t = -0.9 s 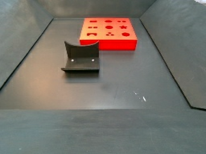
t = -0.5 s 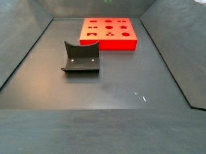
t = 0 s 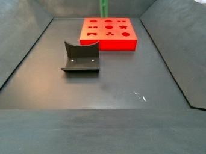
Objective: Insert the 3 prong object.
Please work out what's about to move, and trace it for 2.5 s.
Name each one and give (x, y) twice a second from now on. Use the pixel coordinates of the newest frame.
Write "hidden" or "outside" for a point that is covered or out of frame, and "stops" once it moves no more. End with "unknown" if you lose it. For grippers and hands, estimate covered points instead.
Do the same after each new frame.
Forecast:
green three-prong peg: (104, 8) (98, 10) (105, 12) (108, 13) (110, 15) (112, 16)

